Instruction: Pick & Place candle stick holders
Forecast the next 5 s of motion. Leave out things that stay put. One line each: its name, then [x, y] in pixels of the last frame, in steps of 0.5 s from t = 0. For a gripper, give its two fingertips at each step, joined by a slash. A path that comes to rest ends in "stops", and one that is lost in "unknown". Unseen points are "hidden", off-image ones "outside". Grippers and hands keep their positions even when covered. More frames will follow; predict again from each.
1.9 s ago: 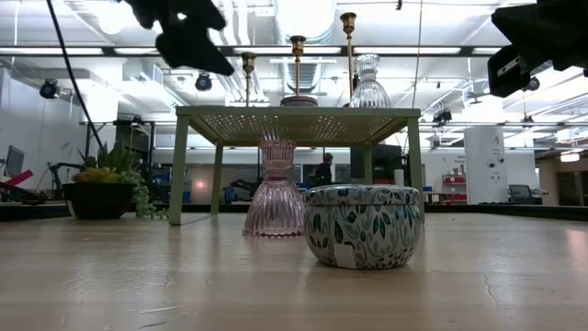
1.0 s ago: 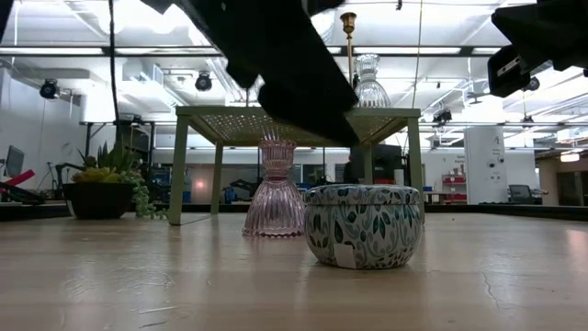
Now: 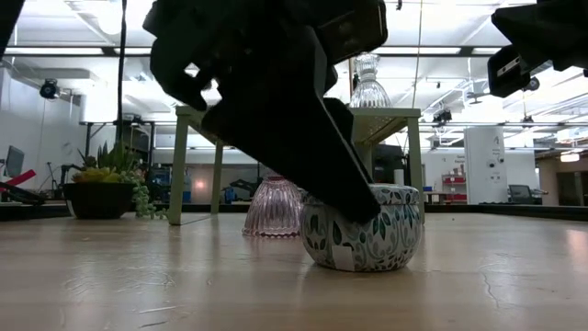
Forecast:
leaf-patterned round tin: [361, 227] [366, 217] [336, 106] [276, 48] [245, 92] [240, 109] stops
robot's left gripper: [372, 206]/[362, 207] [372, 219]/[367, 225] [356, 133]/[345, 109] [276, 44]/[276, 29] [243, 104]/[254, 99] [236, 119]/[252, 113] [236, 118]/[254, 111] [240, 82]/[254, 69] [245, 47]/[248, 11] [234, 135]/[245, 122] [265, 177]/[283, 176]

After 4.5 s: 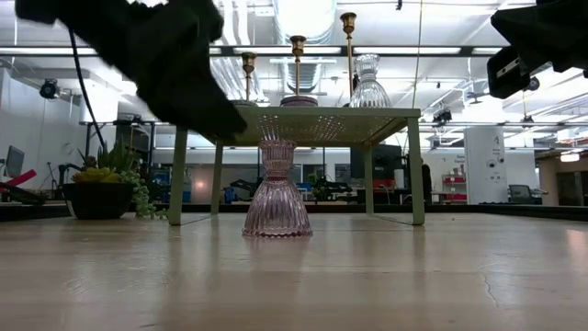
pink glass candlestick holder: [277, 189] [277, 189] [277, 189] [281, 163] [292, 99] [300, 36] [298, 79] stops
robot's left gripper: [234, 135]/[245, 122] [265, 177]/[283, 176] [277, 170]/[294, 169] [281, 169]/[290, 169] [297, 140]/[304, 135] [292, 28]/[297, 13] [293, 66]/[299, 57] [297, 72]/[304, 67] [296, 75]/[304, 68] [297, 69]/[309, 57] [293, 47]/[305, 34]

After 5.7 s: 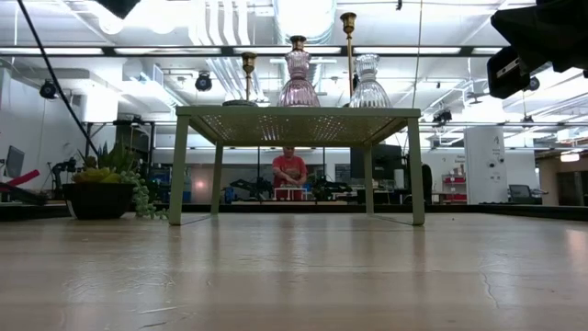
amber glass candlestick holder: hidden hidden hidden hidden hidden [28, 139] [159, 73] [226, 70] [235, 82] [238, 84] [242, 84]
robot's left gripper: outside outside outside outside outside [49, 114]/[18, 103] [178, 49]/[184, 37] [237, 62]/[245, 53] [239, 69]/[247, 62] [251, 76]/[259, 70] [248, 71]/[258, 63]

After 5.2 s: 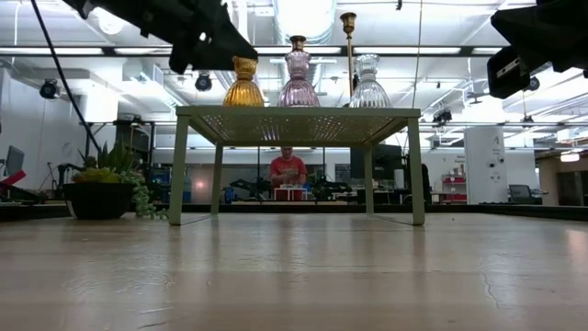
robot's left gripper: [243, 63]/[255, 52] [226, 28]/[235, 14] outside [142, 13]/[142, 13] [113, 35]/[113, 34] [107, 60]/[106, 59] [119, 78]/[118, 78] stops
robot's right gripper: [495, 20]/[494, 20] [495, 20]/[494, 20] [495, 20]/[494, 20] [495, 20]/[494, 20] [495, 20]/[494, 20] [495, 20]/[495, 21] [521, 126]/[521, 126] [471, 98]/[471, 98] [468, 75]/[468, 75] [477, 59]/[477, 59] [476, 81]/[476, 81]

